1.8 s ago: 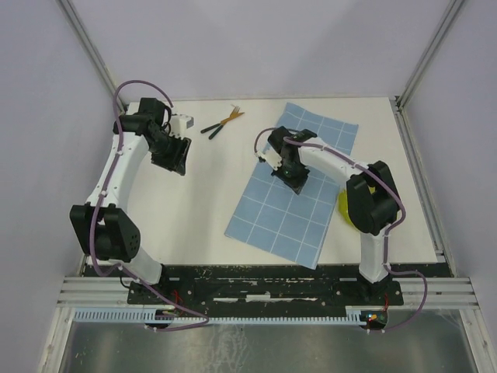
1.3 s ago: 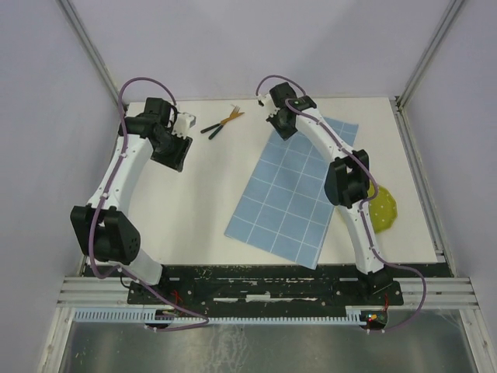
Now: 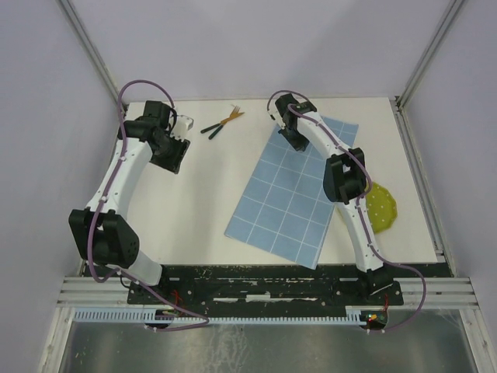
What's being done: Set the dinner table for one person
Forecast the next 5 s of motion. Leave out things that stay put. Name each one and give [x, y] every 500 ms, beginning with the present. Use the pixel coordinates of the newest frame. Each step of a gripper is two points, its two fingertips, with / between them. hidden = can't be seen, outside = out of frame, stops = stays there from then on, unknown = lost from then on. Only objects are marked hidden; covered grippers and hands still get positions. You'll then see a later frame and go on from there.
blue checked cloth: [294, 185] [294, 185] [293, 186] [283, 192] stops
robot's left gripper: [166, 166]/[177, 171] [163, 171]/[174, 176] [161, 177]/[172, 182] [161, 177]/[172, 182] [162, 171]/[173, 176] [162, 168]/[174, 173] [162, 168]/[173, 173] [163, 172]/[174, 177] [163, 173]/[174, 178] [163, 173]/[174, 177] [158, 163]/[173, 169]
robot's right gripper: [304, 149]/[304, 149] [301, 150]/[301, 150] [293, 150]/[293, 150] [258, 165]/[258, 165] [264, 164]/[264, 164] [303, 146]/[303, 146] [308, 158]/[308, 158] [297, 154]/[297, 154] [279, 151]/[279, 151] [303, 145]/[304, 144] [289, 189]/[293, 183]

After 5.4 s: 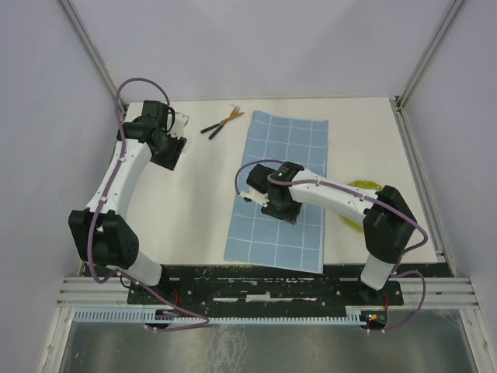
blue checked cloth: [281, 193] [281, 193] [281, 193] [281, 193] [281, 193] [281, 193] [281, 190] [282, 179] [283, 167] [285, 158] [286, 151]
robot's left gripper: [157, 161]/[172, 167] [147, 165]/[162, 171] [143, 172]/[159, 177] [141, 170]/[158, 175] [143, 170]/[159, 176] [143, 170]/[160, 176] [144, 169]/[161, 175] [147, 165]/[163, 171] [147, 155]/[164, 161] [148, 158]/[164, 163] [147, 162]/[163, 168]
robot's right gripper: [294, 221]/[297, 214] [268, 240]/[269, 230] [271, 254]/[271, 243] [265, 274]/[264, 263] [262, 263]/[261, 253] [262, 260]/[262, 260] [262, 260]/[262, 260] [266, 201]/[266, 201] [266, 185]/[266, 185] [282, 146]/[282, 146] [289, 120]/[289, 120]

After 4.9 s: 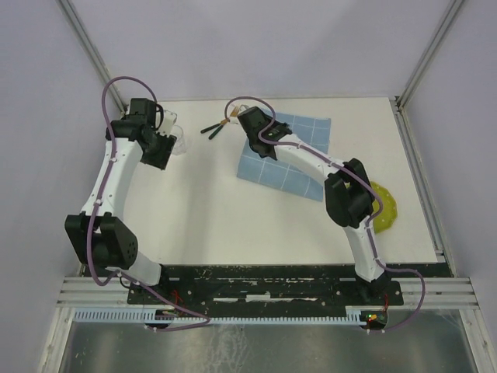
blue checked cloth: [286, 152] [286, 146] stops
robot's left gripper: [147, 162]/[163, 167] [147, 164]/[163, 170] [153, 167]/[167, 172] [154, 166]/[168, 171] [154, 166]/[168, 171] [155, 171]/[169, 176] [155, 174]/[169, 179] [155, 173]/[169, 178] [159, 161]/[173, 166] [201, 141]/[211, 146] [228, 148]/[233, 150]
robot's right gripper: [288, 122]/[288, 122] [292, 108]/[292, 108] [301, 99]/[301, 99] [293, 106]/[293, 106] [288, 103]/[288, 103] [283, 103]/[283, 103] [281, 111]/[283, 107] [291, 110]/[293, 106] [304, 107]/[304, 107] [312, 146]/[312, 146] [321, 150]/[321, 150]

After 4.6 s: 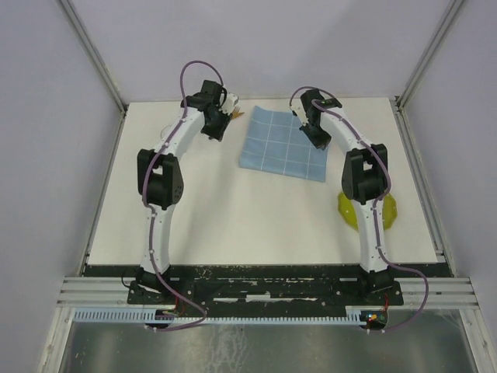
blue checked cloth: [286, 144] [286, 144] [286, 144] [286, 144] [286, 145] [286, 145] [286, 145] [286, 145] [289, 141] [287, 152] [282, 166]
robot's left gripper: [216, 137]/[222, 140] [233, 149]/[238, 152] [235, 149]/[240, 151] [232, 162]/[236, 164] [223, 160]/[227, 162] [185, 141]/[189, 143] [175, 145]/[180, 146] stops
robot's right gripper: [323, 148]/[323, 148] [317, 148]/[317, 148] [312, 155]/[312, 155] [311, 157]/[311, 157] [308, 163]/[308, 163] [276, 172]/[281, 165] [277, 173]/[282, 166] [273, 177]/[279, 170] [283, 170]/[285, 166] [282, 170]/[282, 170] [273, 196]/[273, 196]

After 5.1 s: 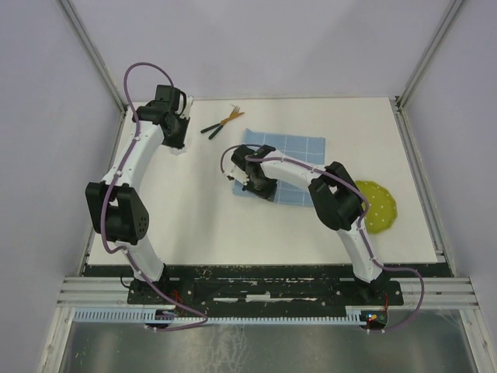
blue checked cloth: [281, 168] [270, 184] [267, 188] stops
robot's left gripper: [174, 146]/[179, 147] [172, 144]/[178, 145] [167, 139]/[181, 142] [184, 160]/[185, 160] [207, 191]/[207, 191] [227, 189]/[227, 189] [228, 197]/[228, 197] [223, 205]/[223, 205] [223, 201]/[223, 201] [215, 170]/[215, 170] [209, 180]/[209, 180]
robot's right gripper: [271, 200]/[271, 200] [260, 221]/[260, 221] [252, 208]/[254, 202] [288, 186]/[288, 186] [312, 186]/[312, 186] [306, 185]/[306, 185] [303, 186]/[303, 186] [303, 190]/[303, 190] [304, 186]/[304, 186] [316, 172]/[316, 172] [325, 173]/[325, 173]

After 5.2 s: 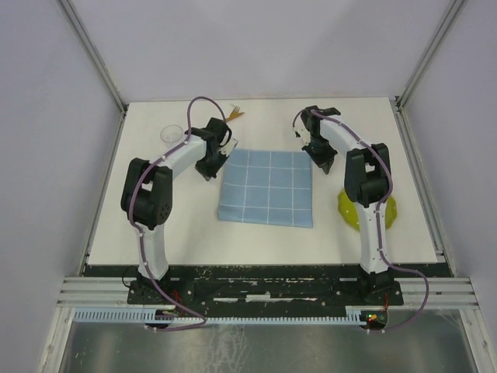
robot's left gripper: [208, 179]/[208, 179] [201, 177]/[201, 177] [193, 169]/[193, 169] [192, 169]/[192, 169] [228, 141]/[232, 145] [276, 174]/[281, 183] [302, 181]/[309, 191] [331, 196]/[339, 207] stops
robot's right gripper: [327, 172]/[327, 172] [321, 171]/[321, 171] [314, 170]/[314, 170] [306, 170]/[306, 170] [350, 170]/[356, 167] [377, 207]/[383, 205] [395, 213]/[402, 213] [396, 215]/[402, 216] [393, 217]/[399, 217] [401, 212]/[407, 213] [399, 214]/[405, 215]

